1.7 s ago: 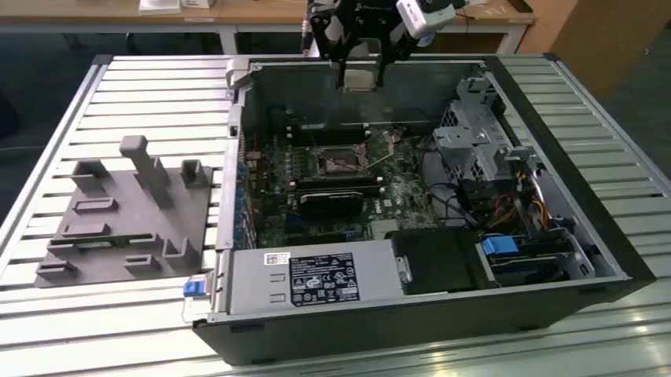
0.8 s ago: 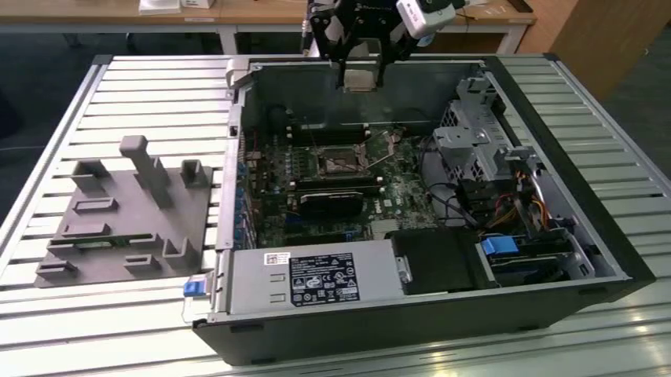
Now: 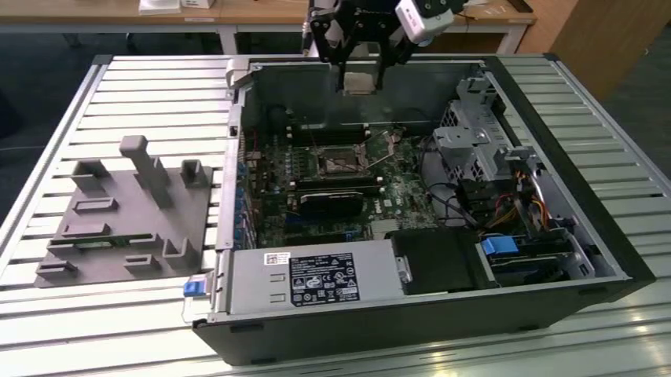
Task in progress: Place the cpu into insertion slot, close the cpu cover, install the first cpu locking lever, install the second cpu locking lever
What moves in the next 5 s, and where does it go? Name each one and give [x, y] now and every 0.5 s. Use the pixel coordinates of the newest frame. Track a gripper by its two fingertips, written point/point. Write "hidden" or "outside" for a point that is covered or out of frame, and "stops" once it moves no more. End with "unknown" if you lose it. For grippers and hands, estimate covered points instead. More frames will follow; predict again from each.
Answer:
silver CPU chip: [359, 84] [358, 89] [357, 94] [357, 99] [356, 105] [354, 110] [353, 116] [353, 119] stops
gripper: [371, 96]/[341, 96] [370, 101]/[341, 101] [370, 106]/[340, 106] [369, 111]/[340, 111] [367, 115]/[339, 115] [366, 120]/[338, 120] [365, 124]/[338, 124] [365, 128]/[338, 128] [366, 130]/[338, 128] stops

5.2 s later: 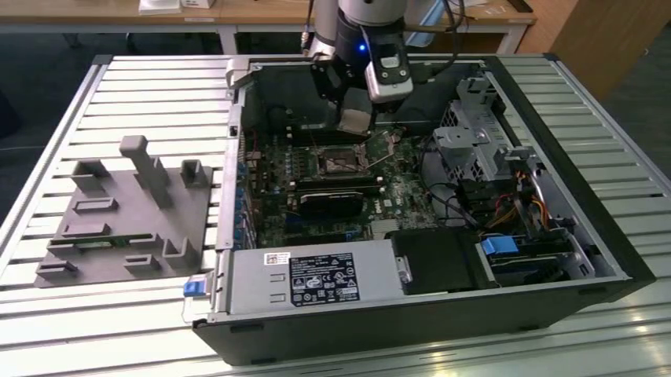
gripper: [367, 134]/[341, 127] [368, 135]/[342, 127] [368, 137]/[343, 127] [369, 138]/[344, 127] [369, 140]/[346, 128] [369, 142]/[347, 128] [368, 144]/[349, 129] [368, 145]/[350, 129] [368, 147]/[352, 130] stops

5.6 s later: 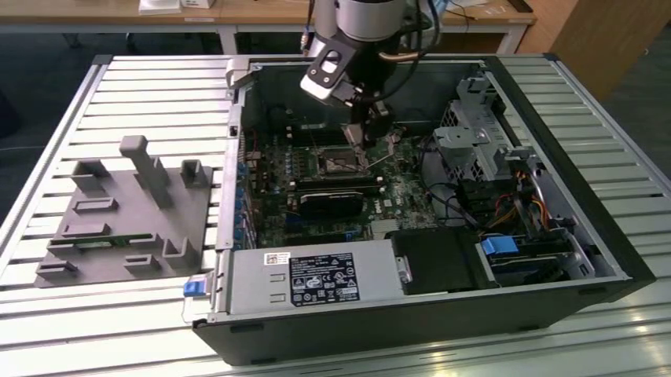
silver CPU chip: [356, 134] [356, 135] [355, 137] [353, 139] [351, 142] [349, 145] [348, 147] stops
gripper: [366, 153]/[356, 133] [365, 155]/[357, 135] [362, 156]/[356, 137] [360, 159]/[354, 139] [357, 161]/[351, 141] [355, 163]/[349, 143] [354, 165]/[348, 145] stops

